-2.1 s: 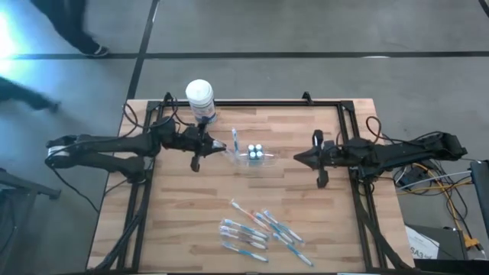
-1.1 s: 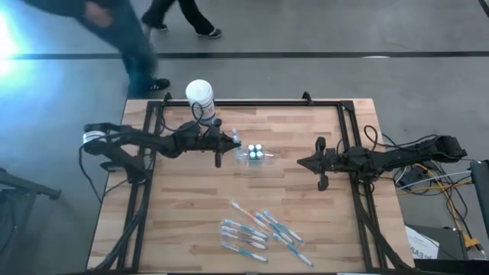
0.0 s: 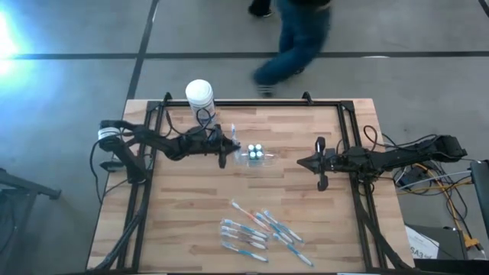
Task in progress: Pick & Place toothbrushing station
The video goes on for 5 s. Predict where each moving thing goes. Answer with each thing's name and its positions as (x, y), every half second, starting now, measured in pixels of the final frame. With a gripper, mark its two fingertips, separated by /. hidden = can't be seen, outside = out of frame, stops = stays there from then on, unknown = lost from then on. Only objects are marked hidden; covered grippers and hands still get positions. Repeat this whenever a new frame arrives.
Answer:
robot's left gripper: (242, 143)/(242, 146) (241, 140)/(242, 146) (225, 132)/(226, 139) (216, 134)/(216, 139) (214, 153)/(214, 155) (213, 150)/(214, 161) (220, 150)/(222, 162) (228, 150)/(229, 162) (232, 150)/(234, 160) (238, 151)/(238, 152) (244, 144)/(244, 145)

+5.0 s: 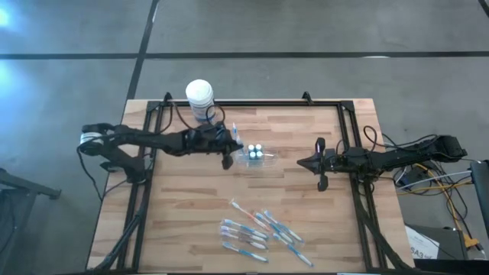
wrapped blue toothbrush: (241, 148) (240, 148) (240, 147) (239, 147) (238, 148) (236, 149) (234, 150) stops
robot's left gripper: (243, 143)/(244, 144) (242, 142)/(242, 143) (241, 138)/(242, 141) (241, 134)/(243, 141) (242, 132)/(244, 139) (241, 137)/(243, 145) (246, 131)/(248, 139) (240, 124)/(241, 133) (205, 154)/(205, 154) (198, 166)/(198, 166) (197, 169)/(197, 170)
robot's right gripper: (296, 162)/(296, 162) (296, 162)/(296, 162) (296, 162)/(296, 162) (296, 162)/(296, 162) (296, 162)/(296, 162) (296, 162)/(296, 162) (296, 162)/(296, 162) (296, 162)/(296, 162) (296, 163)/(296, 162) (296, 164)/(296, 164) (299, 178)/(299, 178)

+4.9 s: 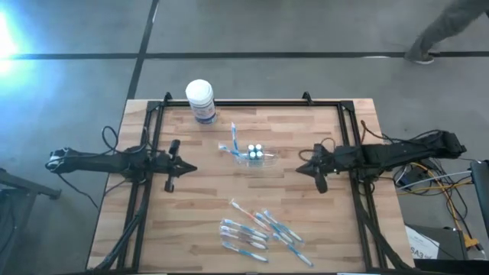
wrapped grey toothbrush: (278, 225) (278, 225) (278, 225) (278, 225) (278, 225) (279, 224) (280, 219) (278, 206) (277, 190) (275, 183) (271, 180)
robot's left gripper: (197, 169)/(197, 170) (197, 169)/(197, 169) (197, 169)/(197, 169) (197, 169)/(197, 170) (197, 169)/(197, 170) (197, 169)/(197, 170) (197, 169)/(197, 170) (197, 169)/(197, 170) (197, 161)/(197, 162) (202, 167)/(202, 168) (208, 166)/(208, 167)
robot's right gripper: (296, 171)/(296, 171) (304, 202)/(304, 202) (289, 231)/(290, 223) (284, 234)/(289, 222) (287, 233)/(291, 223) (292, 229)/(293, 226) (292, 226)/(292, 226) (292, 209)/(292, 209) (282, 201)/(282, 201) (278, 185)/(278, 184) (276, 184)/(276, 184)

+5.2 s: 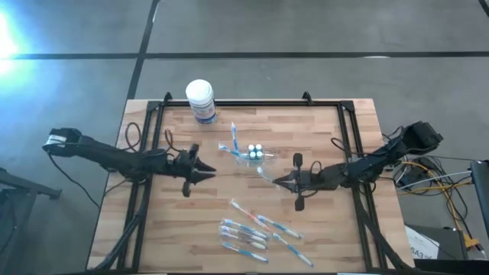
wrapped grey toothbrush: (269, 179) (263, 179) (252, 180) (251, 182) (242, 185) (236, 188) (237, 188) (237, 186) (240, 184) (244, 182) (265, 173)
robot's left gripper: (216, 170)/(215, 175) (244, 170)/(243, 180) (255, 178)/(253, 188) (256, 184)/(256, 185) (242, 181)/(242, 182) (239, 186)/(239, 188) (241, 186)/(241, 188) (241, 183)/(241, 184) (241, 183)/(241, 184) (240, 179)/(239, 187) (214, 170)/(213, 178)
robot's right gripper: (272, 182)/(272, 182) (264, 183)/(264, 183) (256, 183)/(256, 183) (255, 183)/(255, 183) (256, 185)/(256, 181) (256, 190)/(255, 177) (245, 191)/(245, 178) (237, 191)/(236, 179) (233, 189)/(232, 183) (238, 184)/(238, 183) (261, 175)/(261, 174)

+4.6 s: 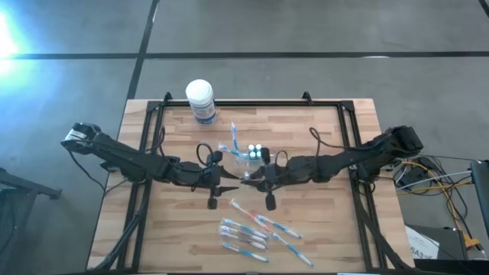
wrapped grey toothbrush: (245, 182) (270, 170) (282, 165) (283, 158) (283, 151) (283, 146) (281, 144) (274, 145) (268, 147) (265, 148) (262, 148)
robot's left gripper: (238, 178)/(238, 187) (208, 168)/(207, 174) (191, 169)/(191, 169) (192, 172)/(192, 172) (187, 176)/(187, 176) (193, 154)/(193, 154) stops
robot's right gripper: (241, 181)/(241, 181) (267, 173)/(267, 173) (278, 166)/(278, 166) (280, 160)/(280, 159) (279, 152)/(279, 151) (279, 152)/(279, 151) (278, 136)/(278, 136) (265, 137)/(265, 136) (263, 143)/(263, 143) (263, 146)/(264, 142) (268, 138)/(272, 131)

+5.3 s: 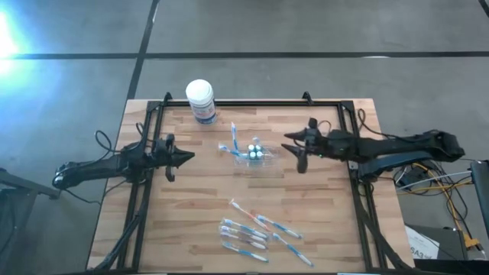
wrapped blue and white toothbrush: (280, 227) (280, 227) (280, 227) (280, 227) (280, 227) (280, 227) (280, 226) (275, 210) (267, 201) (258, 192) (253, 185)
robot's right gripper: (281, 144)/(284, 136) (293, 176)/(293, 169) (297, 207)/(297, 200) (288, 224)/(289, 216) (281, 233)/(283, 225) (285, 237)/(288, 225) (288, 230)/(288, 226) (283, 215)/(284, 214) (256, 210)/(256, 209) (246, 184)/(246, 183) (245, 187)/(245, 186)

